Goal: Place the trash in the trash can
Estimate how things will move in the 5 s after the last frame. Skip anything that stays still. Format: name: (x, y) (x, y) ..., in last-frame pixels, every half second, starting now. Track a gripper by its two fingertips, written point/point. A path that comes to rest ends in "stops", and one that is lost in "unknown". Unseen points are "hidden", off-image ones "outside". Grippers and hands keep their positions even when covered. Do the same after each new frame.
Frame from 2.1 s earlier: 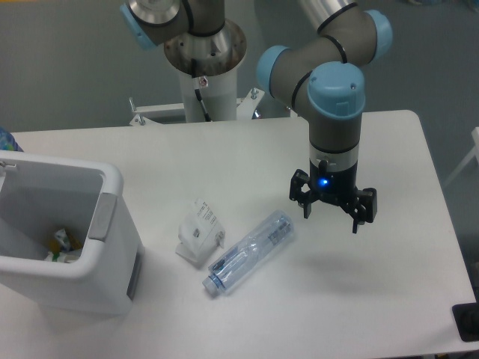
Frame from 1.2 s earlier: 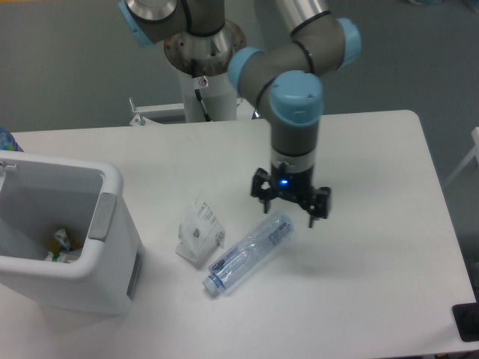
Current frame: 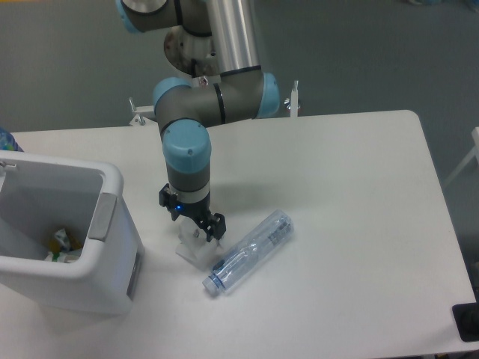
crumpled white wrapper: (200, 233) (199, 239) (192, 234) (185, 230) (138, 225) (91, 221) (58, 222) (72, 239) (75, 243) stops
gripper: (210, 238)/(177, 219) (194, 234)/(194, 233) (203, 228)/(203, 228) (199, 223)/(199, 223) (180, 213)/(180, 213) (94, 174)/(94, 174) (75, 195)/(20, 160) (205, 246)/(148, 222) (277, 283)/(230, 264) (256, 284)/(218, 263) (244, 287)/(210, 265)

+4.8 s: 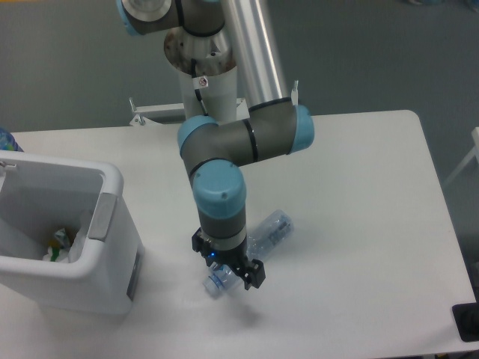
clear plastic bottle: (250, 252) (250, 252) (251, 254) (262, 258) (270, 268) (245, 273) (206, 249) (128, 216) (65, 194) (36, 190) (44, 228)
gripper: (249, 285)/(214, 264) (240, 290)/(208, 267) (230, 287)/(213, 273) (235, 291)/(226, 283) (253, 300)/(241, 293) (238, 302)/(224, 294) (207, 268)/(190, 257) (121, 214)/(102, 197) (23, 202)/(5, 183) outside outside

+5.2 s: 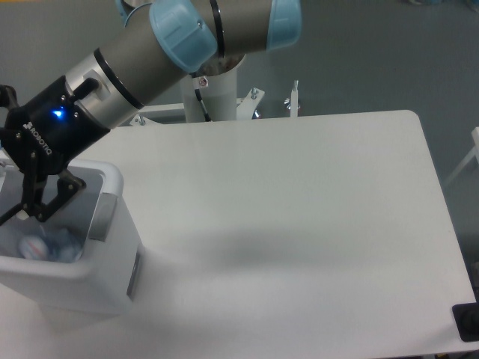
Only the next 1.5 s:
clear plastic bottle: (52, 246) (62, 248) stops
gripper: outside (122, 243)/(67, 194) (316, 261)/(263, 239) (372, 246)/(324, 232)

